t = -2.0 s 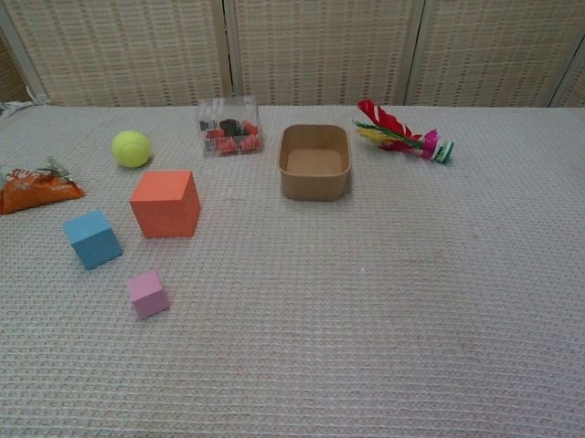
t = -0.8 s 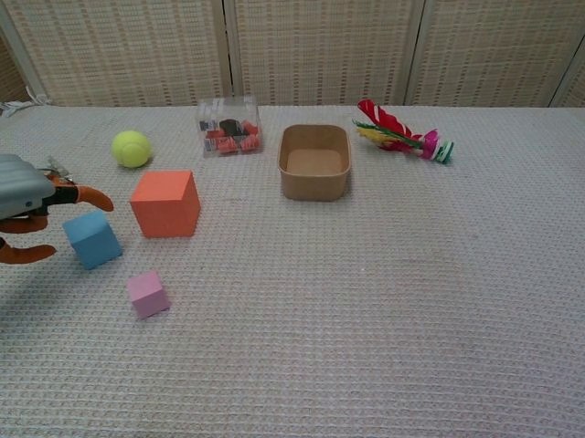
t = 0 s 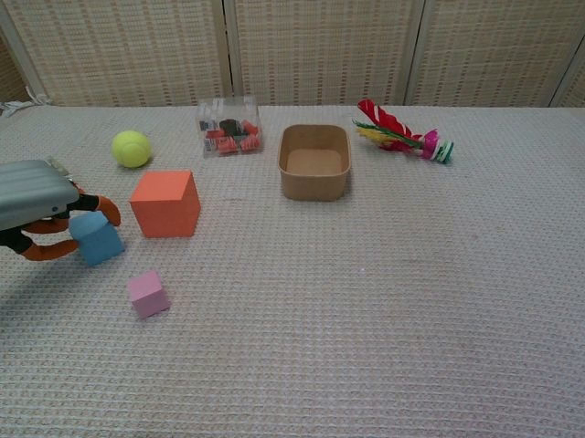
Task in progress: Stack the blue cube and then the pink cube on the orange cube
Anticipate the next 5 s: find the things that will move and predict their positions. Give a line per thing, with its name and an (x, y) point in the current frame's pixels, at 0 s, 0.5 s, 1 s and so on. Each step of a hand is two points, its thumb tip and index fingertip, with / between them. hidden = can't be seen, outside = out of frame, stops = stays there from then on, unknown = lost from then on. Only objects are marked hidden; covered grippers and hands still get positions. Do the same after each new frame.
blue cube: (96, 237) (92, 237) (74, 225) (86, 193) (130, 166) (162, 165) (166, 166) (150, 164) (152, 166) (156, 168) (157, 168)
robot hand: (78, 244)/(117, 224) (72, 245)/(112, 224) (51, 236)/(92, 212) (63, 203)/(106, 179) (106, 176)/(149, 156) (139, 173)/(180, 158) (141, 173)/(182, 161) (126, 173)/(168, 162) (128, 176)/(171, 166) (131, 178)/(173, 167) (133, 179)/(175, 168)

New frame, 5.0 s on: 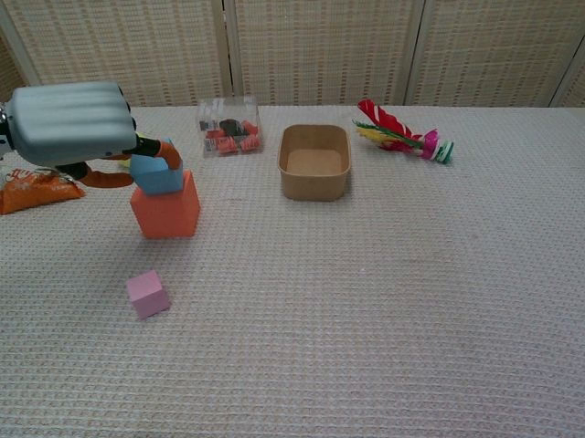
pink cube: (148, 294) (148, 294) (148, 294) (148, 294) (148, 294) (148, 294) (144, 297) (129, 289) (101, 245) (69, 181) (89, 147)
robot hand: (133, 179)/(175, 168) (133, 182)/(175, 171) (133, 184)/(180, 172) (129, 189)/(189, 164) (108, 242)/(171, 201) (89, 316)/(162, 262) (108, 316)/(167, 278) (106, 300)/(144, 277) (83, 254)/(115, 231) (53, 190)/(79, 164) (76, 153)/(93, 129)

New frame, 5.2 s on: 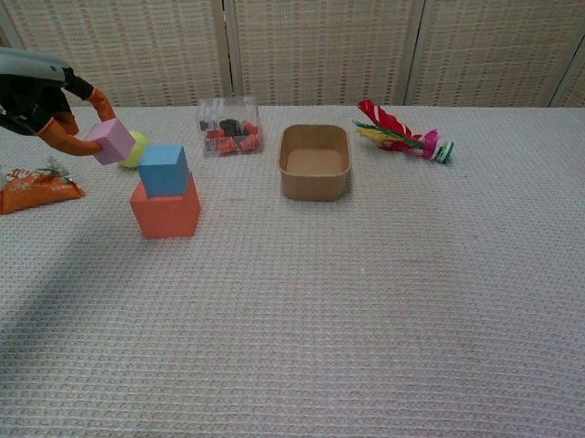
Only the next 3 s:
pink cube: (111, 141) (139, 127) (160, 130) (161, 135) (157, 139) stops
robot hand: (100, 146)/(112, 123) (132, 132)/(138, 109) (153, 135)/(159, 113) (155, 140)/(160, 118) (152, 143)/(157, 122) (149, 143)/(158, 125) (150, 143)/(164, 125)

